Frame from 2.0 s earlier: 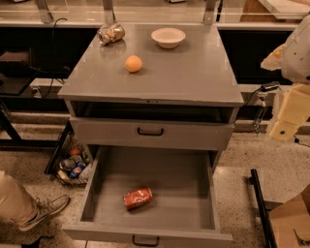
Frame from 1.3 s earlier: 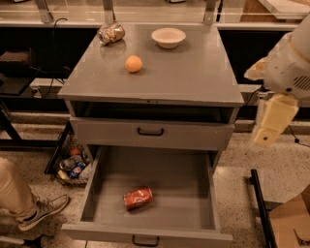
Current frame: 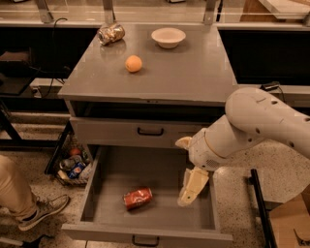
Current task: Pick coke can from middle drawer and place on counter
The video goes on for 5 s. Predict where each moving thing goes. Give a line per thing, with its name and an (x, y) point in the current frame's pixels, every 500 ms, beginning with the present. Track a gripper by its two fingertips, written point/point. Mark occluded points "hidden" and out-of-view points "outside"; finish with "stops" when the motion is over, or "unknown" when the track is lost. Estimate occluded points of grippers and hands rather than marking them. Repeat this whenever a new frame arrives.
red coke can: (138, 198) (138, 198) (138, 198) (138, 198) (138, 198) (138, 198) (138, 198) (138, 198) (141, 195) (146, 190) (152, 185)
robot gripper: (175, 143)/(180, 204) (174, 150)/(179, 208) (168, 157)/(173, 211) (160, 165)/(166, 214) (140, 172)/(146, 219) (139, 172)/(144, 219) (136, 172)/(141, 218) (133, 176)/(139, 217) (136, 177)/(140, 211) (140, 177)/(144, 204) (145, 176)/(148, 197)

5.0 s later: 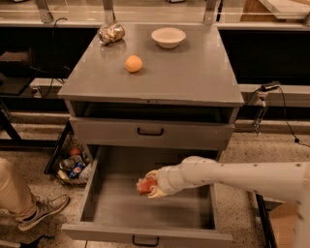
red coke can: (152, 185) (168, 178) (184, 160) (201, 137) (222, 111) (219, 103) (217, 79) (209, 69) (203, 66) (198, 68) (196, 71)
robot gripper: (145, 176)/(148, 197) (161, 169)/(163, 190) (178, 150)/(180, 173) (195, 125)/(196, 150) (216, 99)/(217, 125) (213, 91)/(214, 118) (210, 66)/(213, 94) (202, 56)/(207, 82) (195, 54)/(200, 78) (190, 57)/(195, 79) (187, 60)/(192, 81)

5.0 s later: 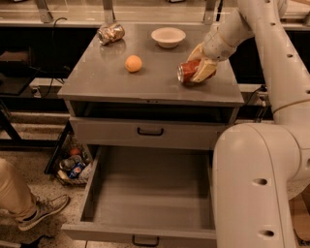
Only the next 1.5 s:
robot gripper: (187, 60)/(192, 81) (185, 54)/(196, 87) (194, 39)/(205, 83) (202, 25)/(213, 78)

